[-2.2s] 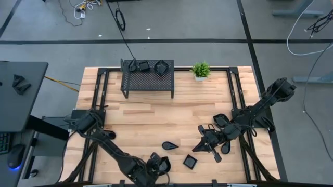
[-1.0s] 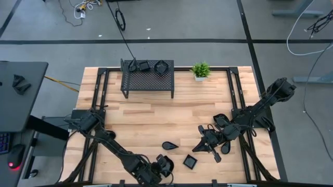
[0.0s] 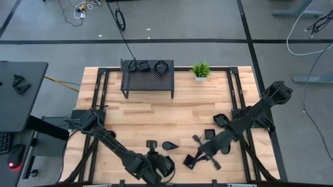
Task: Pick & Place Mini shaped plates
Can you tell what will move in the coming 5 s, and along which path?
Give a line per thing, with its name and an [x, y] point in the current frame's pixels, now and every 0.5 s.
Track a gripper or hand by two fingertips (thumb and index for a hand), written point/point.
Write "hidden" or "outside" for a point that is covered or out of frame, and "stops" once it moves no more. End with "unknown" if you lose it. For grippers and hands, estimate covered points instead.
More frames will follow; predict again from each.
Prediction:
black leaf-shaped plate: [166, 166] [166, 166] [166, 166] [166, 166] [166, 165] [162, 142] [165, 75] [162, 65] stops
robot's left gripper: [161, 155]/[161, 155] [144, 143]/[144, 143] [149, 151]/[149, 151] [149, 153]/[149, 153] [151, 150]/[151, 151] [139, 143]/[139, 143] [145, 130]/[145, 130] [151, 121]/[152, 121] [153, 120]/[154, 120] stops
robot's right gripper: [192, 163]/[192, 162] [177, 173]/[174, 171] [175, 176]/[171, 174] [176, 173]/[172, 171] [173, 169]/[173, 169] [169, 148]/[168, 148] [169, 84]/[169, 84] [167, 70]/[167, 70] [168, 72]/[166, 69] [169, 66]/[166, 62] [169, 67]/[169, 63]

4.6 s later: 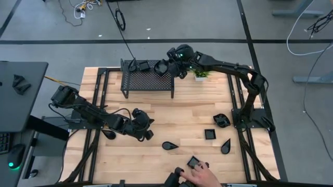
black teardrop plate: [109, 135] hidden hidden [109, 135] [109, 135] [110, 128] [119, 129] [125, 128] [131, 127] [137, 126] [137, 126]
robot's left gripper: [154, 120]/[154, 120] [154, 120]/[155, 121] [135, 136]/[135, 136] [109, 150]/[112, 151] [103, 144]/[108, 145] [108, 134]/[111, 135] [117, 122]/[120, 124] [116, 121]/[122, 125] [120, 120]/[125, 124] [141, 137]/[142, 140] [130, 135]/[134, 137]
robot's right gripper: [169, 67]/[166, 62] [170, 68]/[170, 65] [161, 104]/[161, 104] [158, 115]/[158, 115] [158, 115]/[157, 115] [157, 115]/[157, 114] [156, 114]/[156, 114] [156, 114]/[156, 114] [157, 117]/[157, 116] stops

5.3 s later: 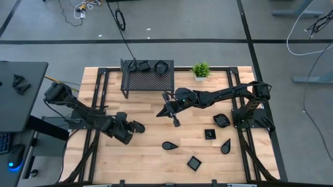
black teardrop plate: [137, 127] [137, 127] [138, 127] [137, 115] [132, 72] [132, 65] stops
robot's left gripper: [130, 126]/[135, 126] [134, 126]/[137, 126] [137, 125]/[137, 125] [138, 116]/[138, 116] [130, 65]/[130, 65] [130, 62]/[130, 62] [132, 61]/[132, 61] [131, 61]/[131, 61] [129, 59]/[131, 61] [138, 63]/[139, 64] [155, 89]/[155, 89]
robot's right gripper: [157, 117]/[157, 116] [157, 117]/[157, 117] [158, 117]/[158, 117] [164, 122]/[164, 121] [163, 120]/[163, 120] [161, 113]/[161, 112] [159, 106]/[159, 106] [159, 106]/[159, 106] [159, 106]/[159, 106] [159, 106]/[159, 106] [168, 104]/[168, 104]

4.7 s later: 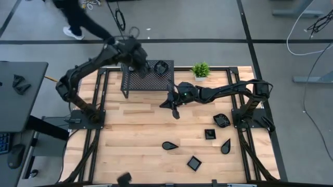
black leaf-shaped plate: [222, 121] [222, 121] [222, 121] [222, 121] [222, 121] [222, 121] [219, 119] [207, 116] [183, 96] [164, 71] [160, 64]
robot's left gripper: [146, 67]/[147, 68] [161, 107]/[161, 107] [167, 139]/[167, 139] [175, 154]/[175, 155] [179, 151]/[179, 152] [180, 149]/[180, 150] [180, 151]/[180, 152] [168, 149]/[168, 149] [153, 128]/[154, 128] [154, 123]/[155, 123] [155, 120]/[156, 121]
robot's right gripper: [160, 107]/[160, 107] [173, 104]/[173, 104] [177, 119]/[176, 119] [191, 138]/[191, 138] [223, 150]/[222, 148] [219, 131]/[219, 127] [219, 125]/[219, 122] [214, 122]/[214, 122] [179, 103]/[179, 103] [166, 74]/[166, 74] [168, 68]/[167, 68]

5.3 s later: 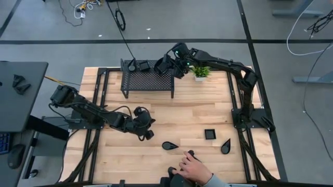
hand on the right: [182, 179]/[173, 171] [185, 176]/[175, 167] [191, 173]/[183, 163] [193, 178]/[185, 167] [194, 180]/[185, 169] [198, 184]/[192, 174] [202, 186]/[198, 180] [197, 185]/[193, 180] [192, 186]/[189, 182] outside outside
robot's left gripper: [155, 120]/[156, 120] [157, 120]/[157, 121] [157, 120]/[157, 121] [158, 120]/[158, 121] [160, 120]/[160, 121] [160, 121]/[160, 121] [160, 121]/[160, 121] [160, 121]/[160, 121] [160, 121]/[160, 122] [161, 122]/[161, 122] [163, 121]/[163, 121]
robot's right gripper: [168, 68]/[167, 68] [170, 67]/[166, 64] [170, 64]/[168, 60] [169, 63]/[169, 61] [168, 66]/[168, 66] [169, 59]/[169, 59] [173, 62]/[173, 62] [171, 67]/[171, 67] [168, 67]/[168, 67] [177, 90]/[177, 90] [199, 149]/[198, 149]

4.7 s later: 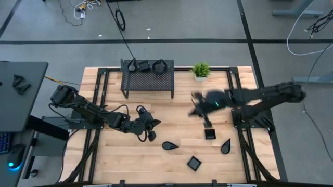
black square plate: [194, 164] [194, 164] [193, 162] [190, 157] [182, 133] [179, 123] [178, 123] [169, 108] [157, 88] [146, 68] [145, 67]
robot's left gripper: [161, 121]/[161, 122] [164, 122]/[164, 123] [163, 128]/[163, 129] [163, 129]/[163, 129] [169, 128]/[169, 130] [178, 124]/[177, 132] [176, 126]/[176, 129] [173, 127]/[173, 127] [152, 84]/[152, 84] [145, 64]/[145, 64] [146, 66]/[146, 66]
robot's right gripper: [187, 113]/[187, 113] [203, 165]/[201, 162] [199, 170]/[195, 167] [193, 164]/[193, 164] [186, 137]/[186, 137] [181, 126]/[181, 126] [181, 127]/[180, 127] [182, 123]/[182, 122] [183, 117]/[183, 116] [181, 111]/[181, 111] [181, 111]/[181, 111]

